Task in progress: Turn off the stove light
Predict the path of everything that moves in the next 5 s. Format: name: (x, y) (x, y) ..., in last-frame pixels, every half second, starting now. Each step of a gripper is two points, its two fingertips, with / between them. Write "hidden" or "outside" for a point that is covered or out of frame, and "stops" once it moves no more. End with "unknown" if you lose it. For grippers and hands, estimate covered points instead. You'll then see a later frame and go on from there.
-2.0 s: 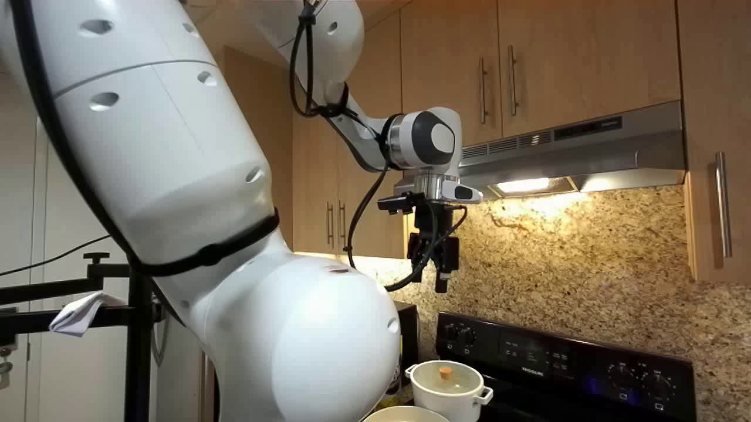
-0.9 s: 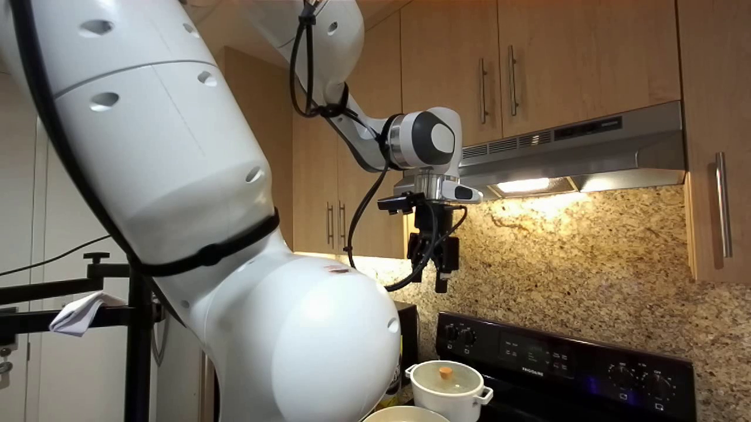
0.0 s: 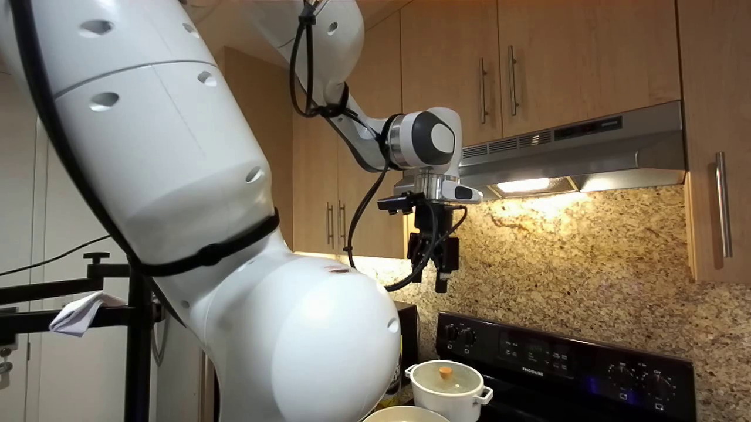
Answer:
gripper: (440, 292)/(418, 283) (440, 292)/(418, 283) (440, 292)/(418, 283) (440, 292)/(418, 283) (440, 292)/(418, 283) (440, 292)/(418, 283) (440, 292)/(418, 283) (440, 292)/(418, 283) (428, 238)/(405, 233) (417, 162)/(398, 165) (421, 139)/(403, 144)

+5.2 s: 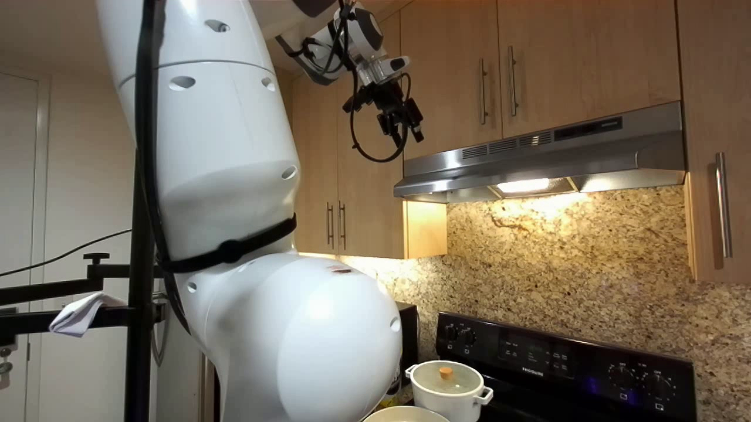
gripper: (421, 140)/(403, 145) (444, 133)/(426, 139) (496, 121)/(474, 131) (502, 122)/(479, 133) (502, 122)/(480, 133) (506, 125)/(483, 133) (542, 127)/(516, 132) (573, 123)/(540, 131) (583, 122)/(548, 130) stops

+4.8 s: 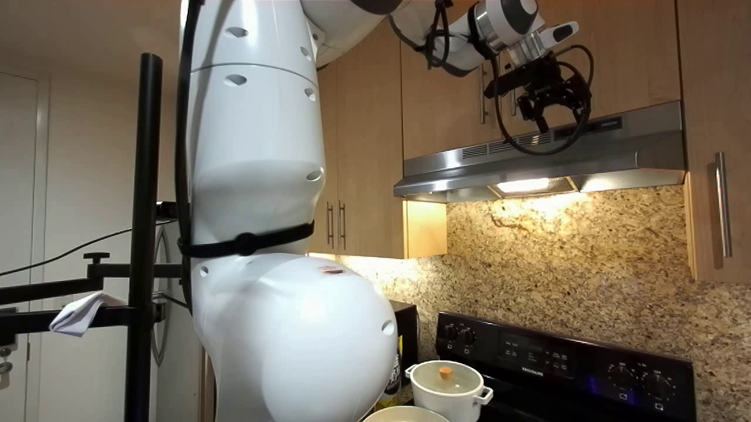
gripper: (583, 124)/(548, 131) (583, 124)/(549, 131) (583, 124)/(549, 131) (585, 121)/(551, 129) (602, 125)/(567, 131) (613, 130)/(579, 135) (614, 131)/(581, 134) (611, 131)/(581, 134) stops

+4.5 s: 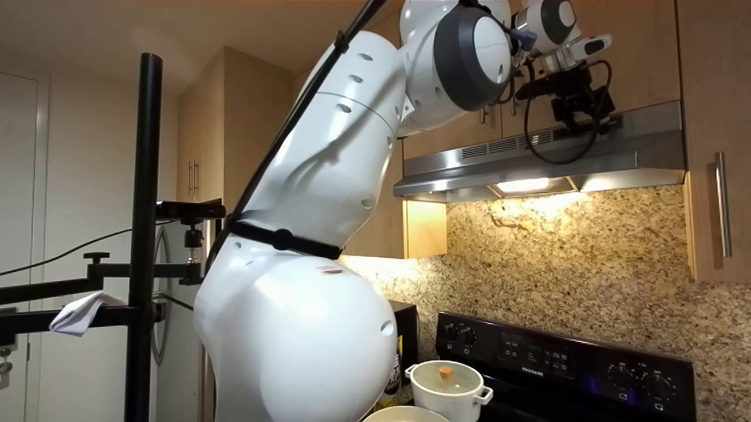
gripper: (605, 133)/(577, 134) (606, 132)/(576, 135) (607, 132)/(576, 134) (609, 129)/(579, 132) (622, 122)/(589, 126) (615, 129)/(583, 132) (614, 131)/(582, 134) (615, 128)/(584, 131) (617, 125)/(585, 128) (619, 126)/(588, 128) (634, 131)/(601, 133)

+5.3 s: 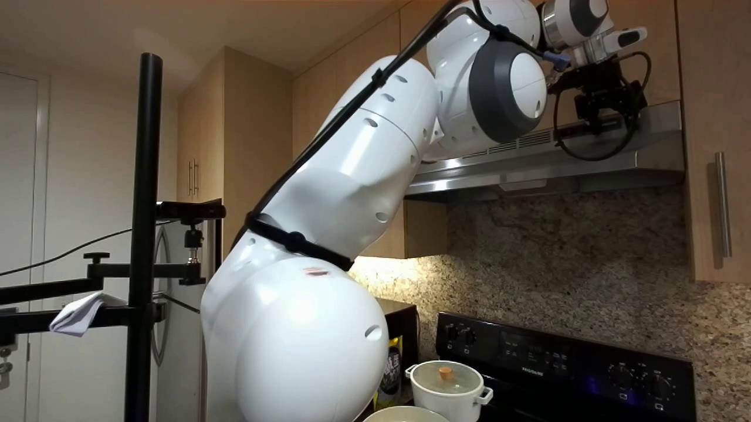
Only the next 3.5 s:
gripper: (634, 131)/(601, 133) (635, 129)/(602, 130) (618, 113)/(586, 114) (575, 110)/(545, 116) (557, 116)/(523, 127) (549, 136)/(512, 142) (562, 156)/(522, 163) (563, 157)/(522, 164)

